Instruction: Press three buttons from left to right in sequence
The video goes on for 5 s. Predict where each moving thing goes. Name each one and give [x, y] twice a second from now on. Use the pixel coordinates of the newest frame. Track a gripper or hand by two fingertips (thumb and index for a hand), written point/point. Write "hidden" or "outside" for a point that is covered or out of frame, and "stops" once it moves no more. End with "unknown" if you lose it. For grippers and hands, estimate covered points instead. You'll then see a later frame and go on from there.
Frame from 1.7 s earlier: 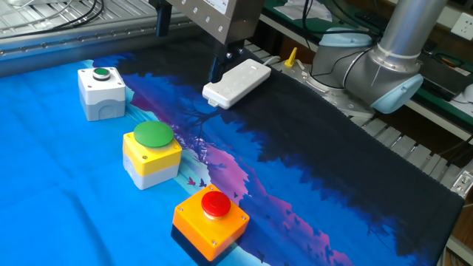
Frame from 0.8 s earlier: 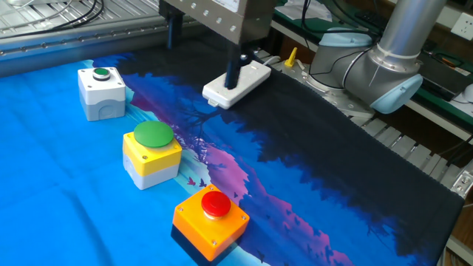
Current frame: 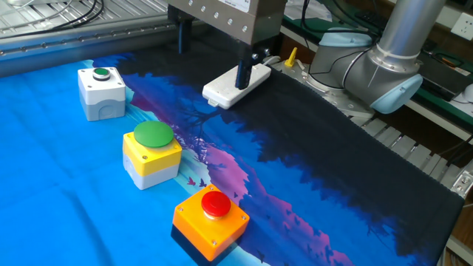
human hand: outside outside outside outside [87, 57]/[101, 14] [133, 73]/[149, 14] [148, 87]/[165, 24] [84, 99]/[102, 52] [18, 108]/[38, 77] outside outside
gripper: [238, 82]/[191, 55] [213, 69]/[206, 64] [208, 66]/[205, 63] [204, 63]/[201, 61] [204, 66]/[200, 63] [199, 62]/[195, 59] [199, 62]/[194, 60] [198, 59]/[193, 57] [201, 63]/[197, 61] [213, 66]/[209, 63] [224, 62]/[220, 59]

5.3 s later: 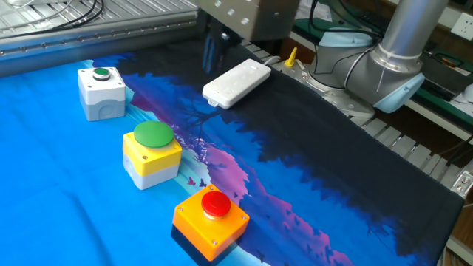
gripper: [216, 70]/[213, 67] [231, 93]/[227, 91] [210, 78]/[205, 75] [187, 54]/[183, 52] [187, 48]/[183, 46] [191, 49]/[188, 48] [194, 47]/[190, 46] [199, 49]/[195, 47] [210, 50]/[207, 48] [209, 47]/[206, 46] [185, 43]/[183, 41]

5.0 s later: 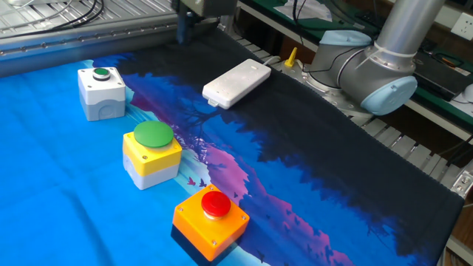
gripper: [185, 43]/[183, 41] [168, 41]/[166, 39] [150, 33]/[147, 32] [136, 37]/[133, 35] [121, 42]/[119, 40] [113, 48]/[110, 46] [112, 51]/[110, 49] [115, 53]/[112, 51] [127, 55]/[125, 54] [139, 53]/[137, 51] [134, 54]/[132, 53]

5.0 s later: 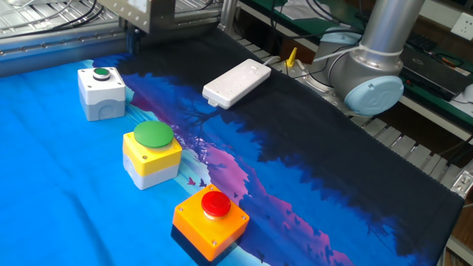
gripper: [133, 55]/[131, 53] [117, 57]/[115, 55] [103, 60]/[101, 59] [100, 67]/[97, 65] [102, 69]/[100, 68] [103, 71]/[101, 70] [104, 74]/[102, 72] [106, 72]/[104, 71] [107, 72]/[104, 70] [105, 73]/[103, 71] [107, 69]/[105, 68]

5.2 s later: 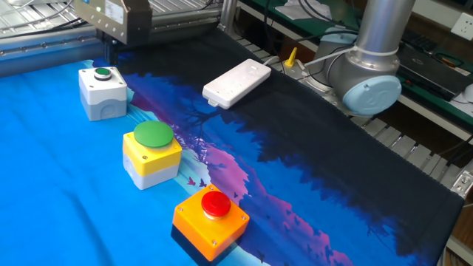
gripper: [111, 66]/[109, 64] [120, 62]/[118, 61] [128, 71]/[126, 70] [135, 79]/[133, 77] [138, 78]/[136, 76] [130, 77]/[127, 75] [132, 79]/[129, 78] [147, 92]/[145, 90] [162, 111]/[160, 108] [164, 119]/[162, 117] [163, 128]/[161, 126]

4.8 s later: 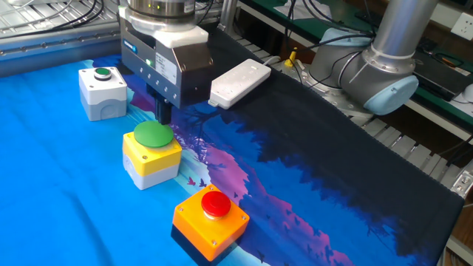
gripper: [165, 123]/[162, 120] [160, 131]/[158, 129] [161, 120]/[159, 118] [171, 113]/[168, 111] [187, 133]/[185, 130] [192, 143]/[190, 140] [190, 143]/[187, 140] [189, 150]/[185, 148] [211, 170]/[207, 167] [220, 183]/[216, 180] [221, 191]/[218, 188]

